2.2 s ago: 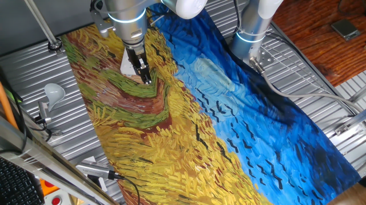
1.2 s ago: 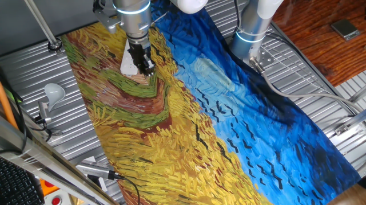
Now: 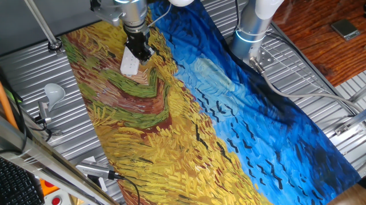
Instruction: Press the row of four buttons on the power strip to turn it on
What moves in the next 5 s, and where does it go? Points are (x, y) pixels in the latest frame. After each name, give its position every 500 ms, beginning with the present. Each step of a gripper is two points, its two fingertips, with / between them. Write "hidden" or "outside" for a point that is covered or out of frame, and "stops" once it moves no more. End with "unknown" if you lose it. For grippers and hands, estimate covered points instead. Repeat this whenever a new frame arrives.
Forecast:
black robot gripper: (138, 56)/(150, 61) (138, 56)/(150, 59) (137, 57)/(150, 60) (138, 58)/(151, 61) (138, 55)/(153, 57) (134, 50)/(157, 55) (134, 50)/(158, 55) (134, 48)/(157, 51) (134, 44)/(157, 46) (134, 41)/(157, 42) (134, 40)/(157, 42)

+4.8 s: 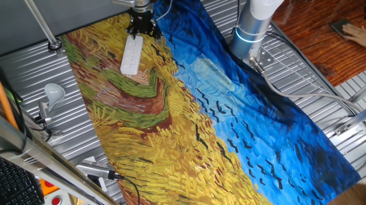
black robot gripper: (134, 39)/(158, 42) (132, 40)/(155, 42) (132, 40)/(154, 42) (133, 40)/(155, 42) (131, 43)/(153, 44) stops

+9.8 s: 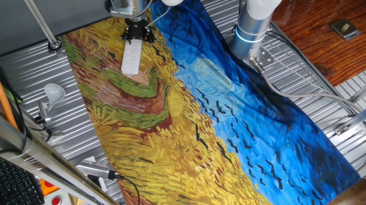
black robot gripper: (130, 44)/(151, 46) (130, 44)/(151, 46) (131, 42)/(152, 43) (131, 40)/(153, 42) (131, 42)/(153, 43) (132, 41)/(154, 42) (136, 36)/(158, 38) (137, 35)/(159, 36) (129, 42)/(151, 43) (127, 44)/(149, 44) (126, 44)/(150, 44)

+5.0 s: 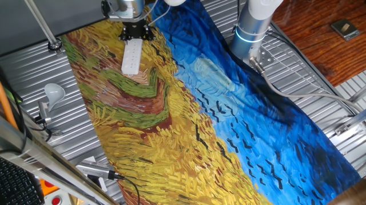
black robot gripper: (126, 44)/(150, 44) (126, 48)/(149, 48) (126, 49)/(149, 49) (127, 50)/(150, 50) (128, 50)/(150, 50) (128, 50)/(151, 51) (128, 50)/(151, 51) (128, 51)/(151, 51) (129, 51)/(151, 52) (128, 51)/(151, 51) (129, 46)/(152, 46)

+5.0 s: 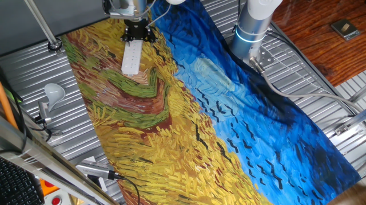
black robot gripper: (129, 46)/(152, 46) (128, 47)/(151, 47) (127, 54)/(149, 54) (126, 59)/(148, 60) stops

